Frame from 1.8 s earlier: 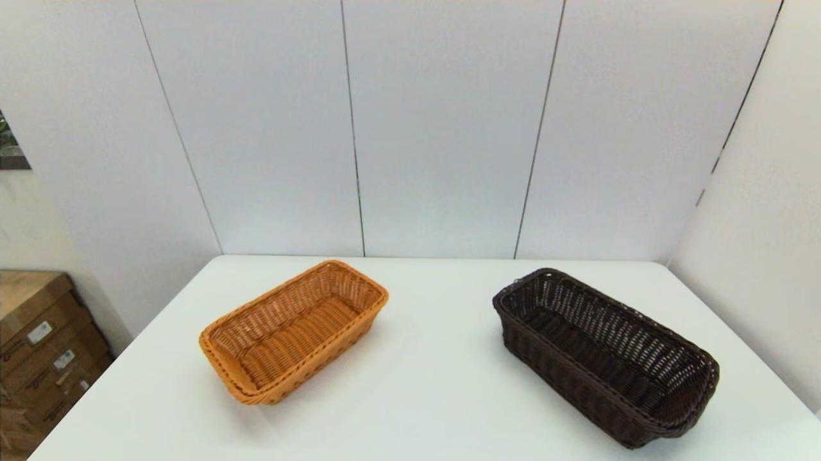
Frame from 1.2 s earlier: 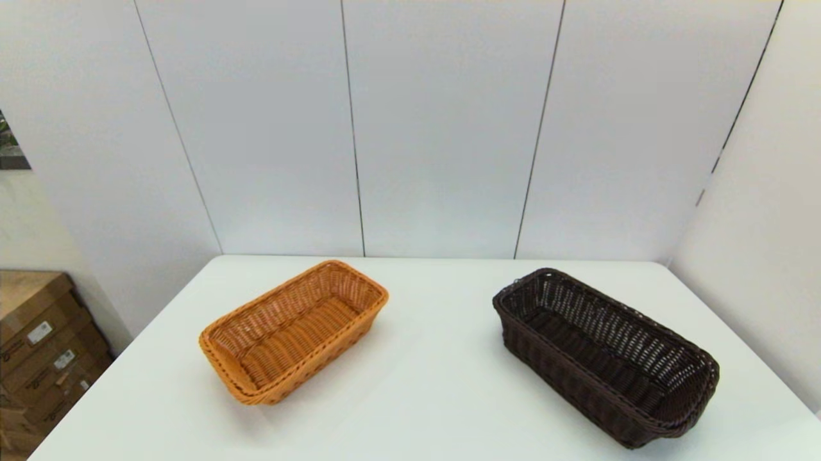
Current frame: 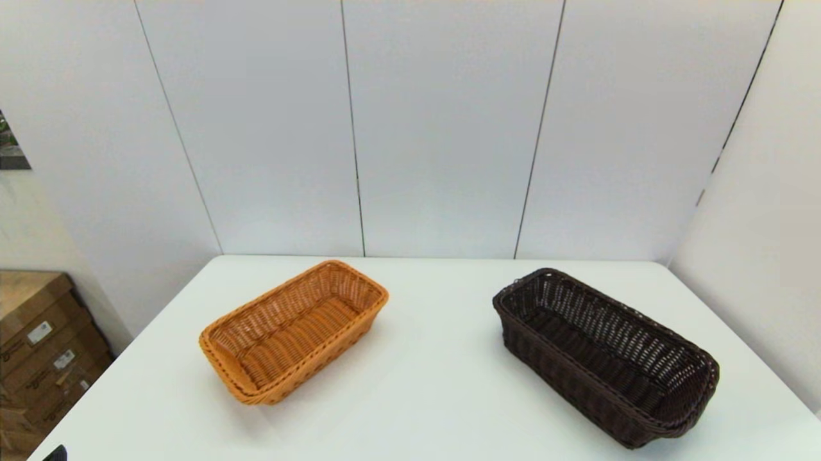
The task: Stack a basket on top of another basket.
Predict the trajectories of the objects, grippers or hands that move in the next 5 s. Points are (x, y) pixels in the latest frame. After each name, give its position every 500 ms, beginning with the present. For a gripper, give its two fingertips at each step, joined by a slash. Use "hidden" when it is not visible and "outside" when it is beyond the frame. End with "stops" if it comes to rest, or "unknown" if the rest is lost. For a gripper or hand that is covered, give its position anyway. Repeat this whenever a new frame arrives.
robot's left gripper: outside/(60, 455) (16, 389)/(102, 356) (102, 379)/(162, 320) (138, 408)/(194, 345) (148, 409)/(208, 348) (167, 407)/(224, 350) (186, 407)/(240, 354) (208, 404)/(259, 354) (214, 403)/(264, 354) (226, 392)/(255, 364) (237, 380)/(244, 374)

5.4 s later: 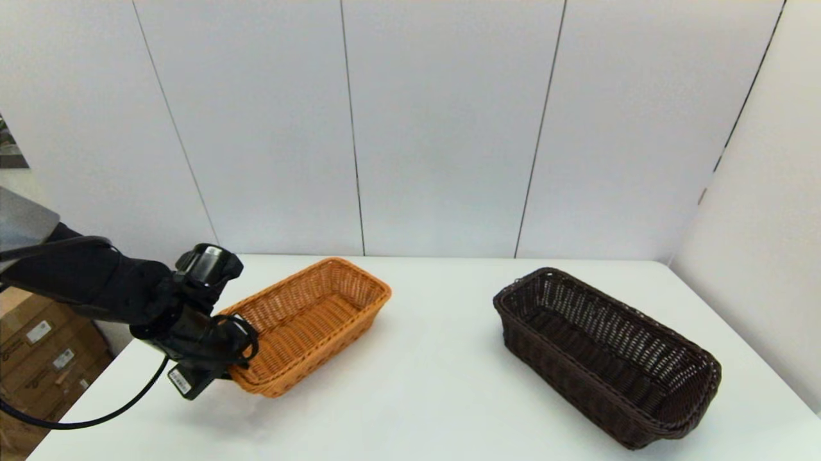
orange wicker basket: (299, 327) (319, 315) (339, 319) (366, 341) (383, 355) (389, 358) (394, 363) (396, 366) (398, 369) stops
robot's left gripper: (239, 374)/(245, 368) (253, 354)/(259, 347) (261, 355)/(267, 349) (283, 361)/(289, 357) (300, 360)/(306, 357) (312, 360)/(317, 357) (318, 363)/(324, 360) (319, 364)/(325, 361) (319, 365)/(326, 361) (308, 368)/(337, 354) (294, 349)/(335, 332)

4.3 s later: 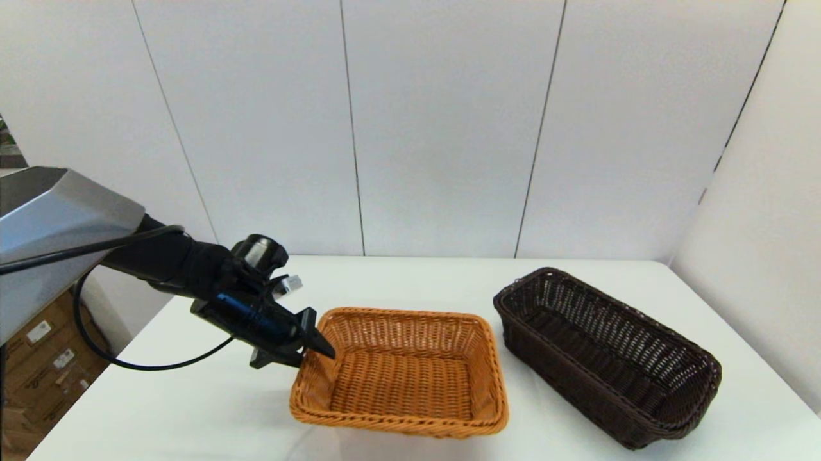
robot's left gripper: (312, 367)/(333, 356) (301, 364)/(338, 347) (285, 338)/(331, 321) (217, 325)/(275, 336) (133, 297)/(205, 315) (24, 297)/(115, 303) outside/(51, 367) outside/(39, 452) outside outside outside

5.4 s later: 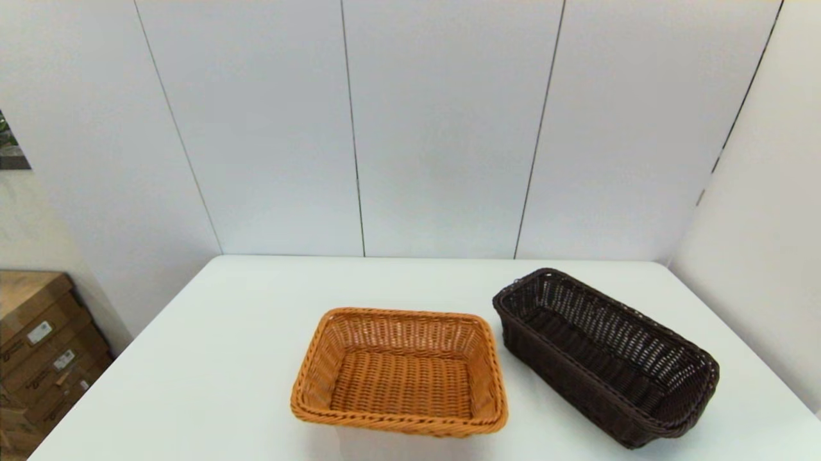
robot's right gripper: outside outside outside outside outside outside outside outside outside outside (807, 341)/outside

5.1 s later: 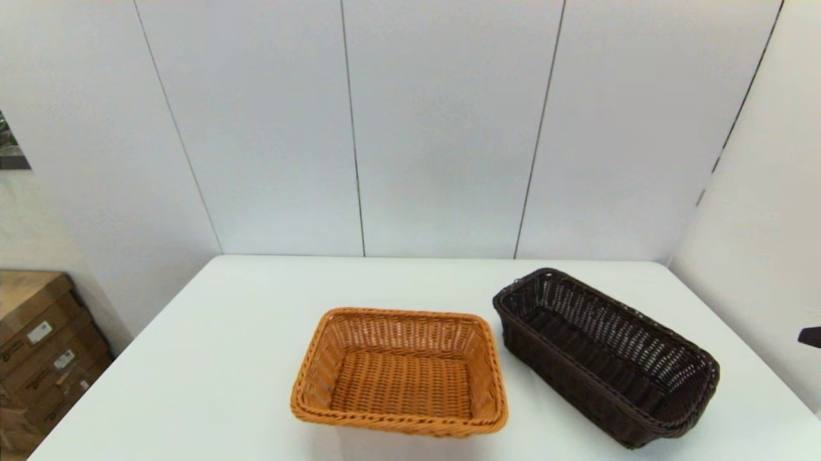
robot's right gripper: (805, 339)/outside (789, 337)/outside (752, 357)/outside (688, 363)/(784, 423) (653, 359)/(739, 409) (664, 370)/(750, 420) (652, 384)/(735, 434) (640, 392)/(717, 441) (635, 381)/(707, 430) (651, 381)/(722, 432) (650, 381)/(720, 433)

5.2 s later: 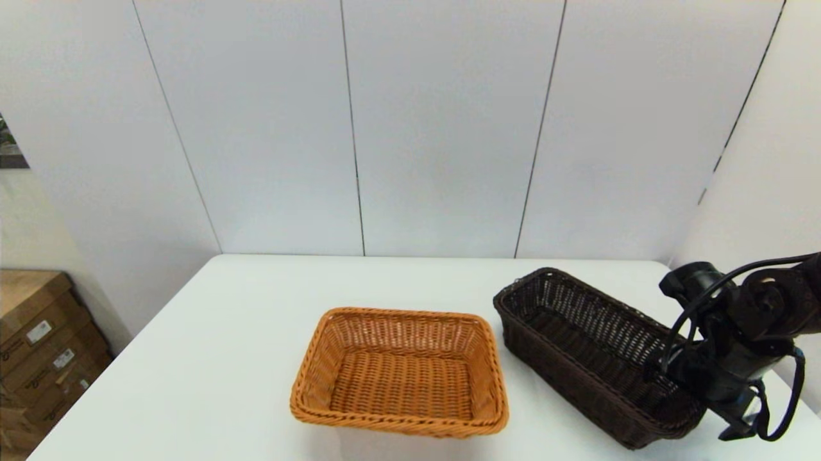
dark brown wicker basket: (604, 356) (604, 356) (600, 352) (609, 347) (599, 329) (587, 309) (562, 296) (499, 308) (440, 349) (412, 352) (390, 350)
robot's right gripper: (649, 382)/(720, 434) (661, 390)/(703, 421) (678, 401)/(688, 408) (683, 396)/(692, 404) (678, 369)/(685, 377) (680, 345)/(686, 354) (644, 324)/(651, 332) (587, 324)/(596, 331) (542, 354)/(551, 359) (503, 342)/(512, 347) (480, 343)/(489, 347)

